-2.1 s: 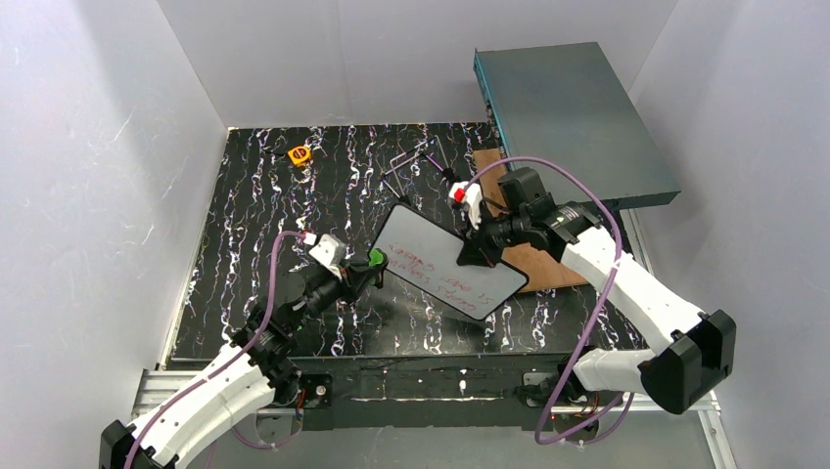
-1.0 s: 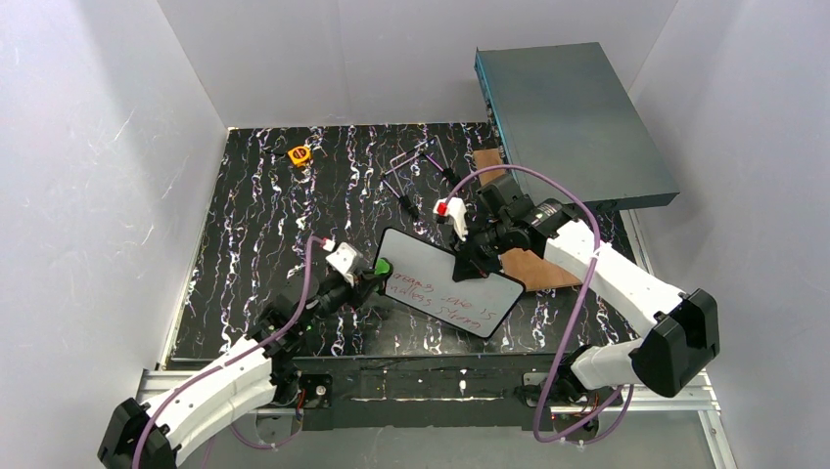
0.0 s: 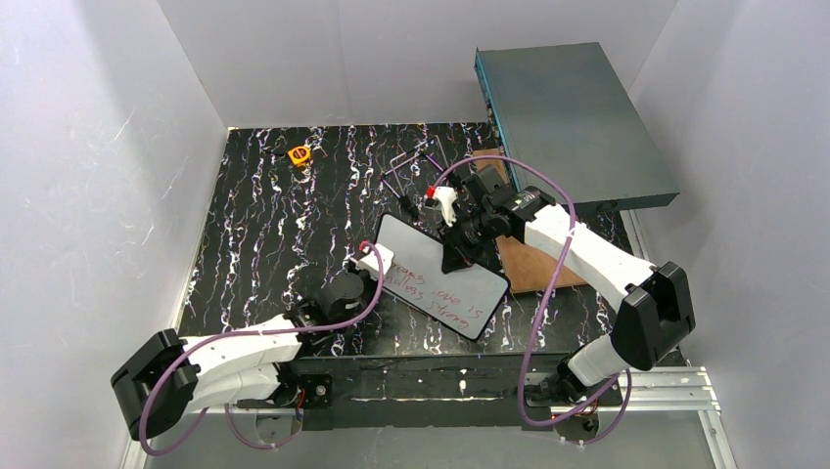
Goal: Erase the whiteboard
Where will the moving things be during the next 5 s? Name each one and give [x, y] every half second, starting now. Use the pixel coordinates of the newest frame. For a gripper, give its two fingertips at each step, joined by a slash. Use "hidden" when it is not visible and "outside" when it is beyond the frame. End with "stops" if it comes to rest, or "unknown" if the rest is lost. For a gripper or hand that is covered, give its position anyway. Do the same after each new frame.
green-handled eraser: [379, 277] [377, 278] [375, 278] [373, 278] [374, 273] [377, 265] [377, 266] [374, 278] [378, 270] [385, 260] [383, 285]
robot's left gripper: [377, 265]/[380, 267] [374, 256]/[378, 258] [367, 274]/[370, 276] [367, 277]/[371, 279] [364, 287]/[367, 289] [371, 259]/[375, 261] [369, 271]/[373, 272] [366, 286]/[370, 287] [374, 267]/[377, 269] [380, 268]/[383, 270] [377, 292]/[381, 293]

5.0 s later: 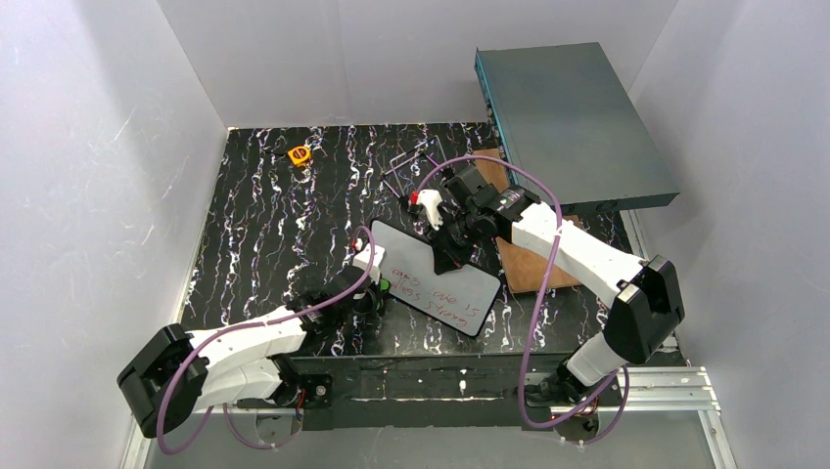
green-handled eraser: [383, 286] [388, 271] [390, 259] [390, 271] [391, 275] [396, 261] [395, 262] [391, 271] [388, 278] [393, 261] [390, 273]
robot's left gripper: [377, 292]/[381, 293] [383, 269]/[386, 270] [384, 259]/[387, 261] [382, 284]/[385, 285] [383, 281]/[387, 283] [389, 263]/[393, 265] [388, 266]/[392, 268] [383, 282]/[386, 283] [382, 282]/[385, 283] [386, 265]/[390, 266] [383, 284]/[386, 286]

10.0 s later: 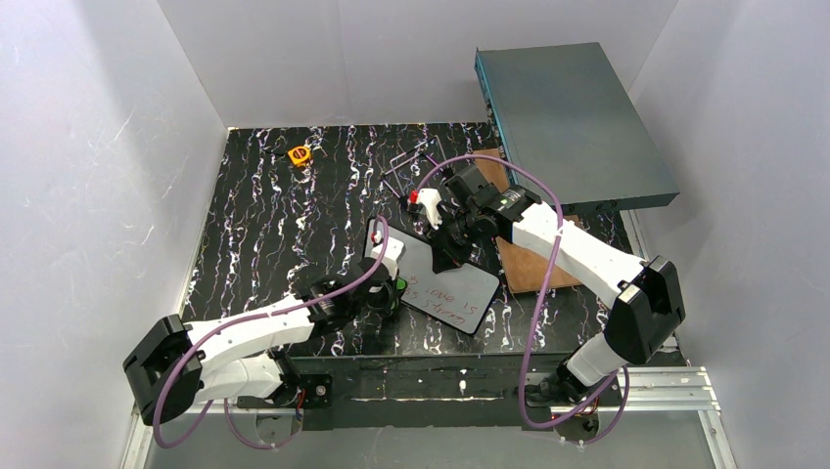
robot's left gripper: [393, 290]/[396, 292] [403, 271]/[407, 273] [400, 288]/[403, 290] [400, 292]/[403, 293] [406, 282]/[409, 284] [395, 301]/[399, 303] [407, 284]/[411, 286] [408, 288]/[411, 290] [402, 294]/[405, 296] [391, 264]/[395, 266] [381, 282]/[385, 283]

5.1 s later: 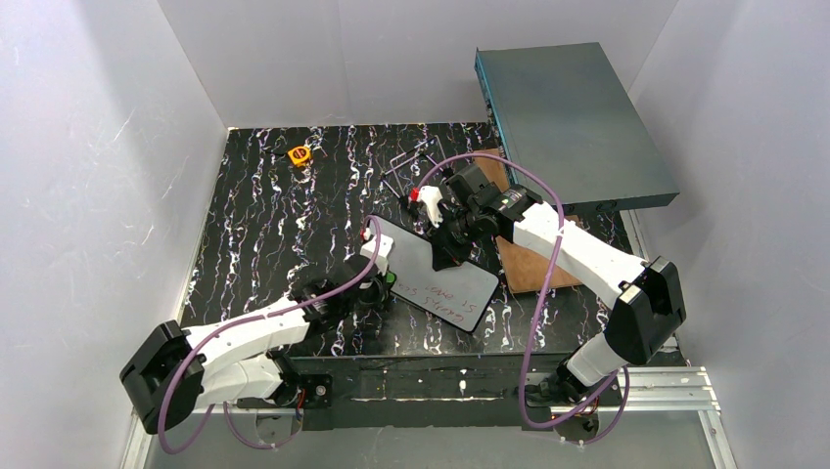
green-handled eraser: [389, 280] [398, 282] [406, 284] [414, 283] [421, 276] [425, 288] [427, 307] [422, 313] stops
robot's left gripper: [382, 282]/[385, 284] [384, 248]/[387, 250] [391, 255]/[394, 257] [412, 294]/[414, 296] [415, 278]/[418, 281] [418, 293]/[421, 296] [419, 307]/[422, 309] [416, 310]/[419, 312] [416, 306]/[419, 308] [422, 294]/[425, 296] [414, 308]/[417, 310]

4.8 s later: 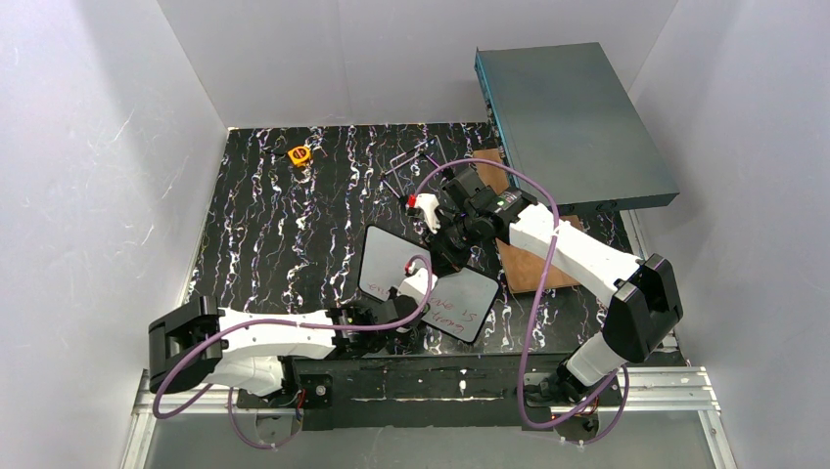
green-handled eraser: [416, 315] [425, 306] [436, 297] [421, 314] [438, 310] [436, 298] [427, 309] [436, 304] [441, 302] [440, 317] [444, 299]
robot's left gripper: [414, 310]/[417, 313] [417, 309]/[420, 311] [427, 297]/[430, 299] [414, 315]/[417, 318] [432, 307]/[434, 310] [427, 299]/[430, 301] [417, 314]/[420, 316] [432, 295]/[435, 298] [432, 319]/[434, 321] [433, 310]/[435, 313] [436, 299]/[439, 302]

